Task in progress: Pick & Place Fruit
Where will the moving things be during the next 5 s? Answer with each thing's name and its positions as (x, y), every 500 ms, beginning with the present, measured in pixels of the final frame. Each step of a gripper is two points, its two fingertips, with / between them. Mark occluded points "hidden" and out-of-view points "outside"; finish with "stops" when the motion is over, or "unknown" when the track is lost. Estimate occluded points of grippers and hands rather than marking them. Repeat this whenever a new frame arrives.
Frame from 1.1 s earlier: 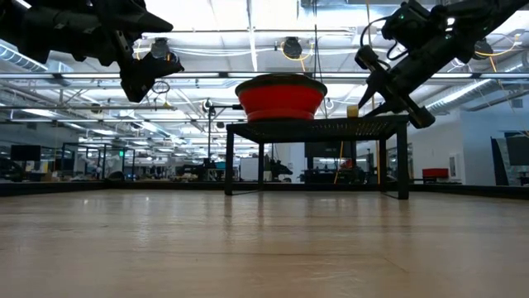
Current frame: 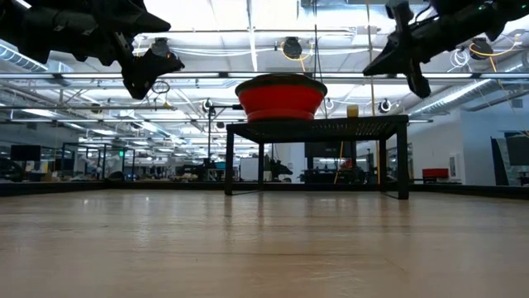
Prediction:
robot's left gripper: (184, 63)/(170, 28) (185, 64)/(172, 29) (186, 62)/(171, 33) (169, 50)/(152, 24) (147, 45)/(127, 22) (143, 63)/(123, 41) (137, 65)/(115, 44) (138, 72)/(115, 52) stops
robot's right gripper: (362, 73)/(363, 73) (371, 53)/(371, 54) (378, 55)/(378, 55) (387, 46)/(387, 46) (403, 51)/(403, 51) (408, 70)/(408, 70) (415, 82)/(415, 82) (417, 103)/(417, 103) (416, 115)/(416, 115) (417, 117)/(417, 117) (410, 97)/(410, 97)

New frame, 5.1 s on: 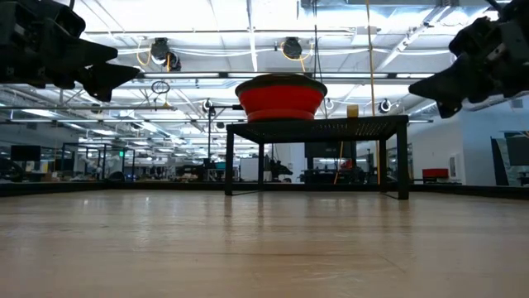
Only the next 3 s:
robot's right gripper: (409, 93)/(409, 93) (407, 82)/(407, 82) stops

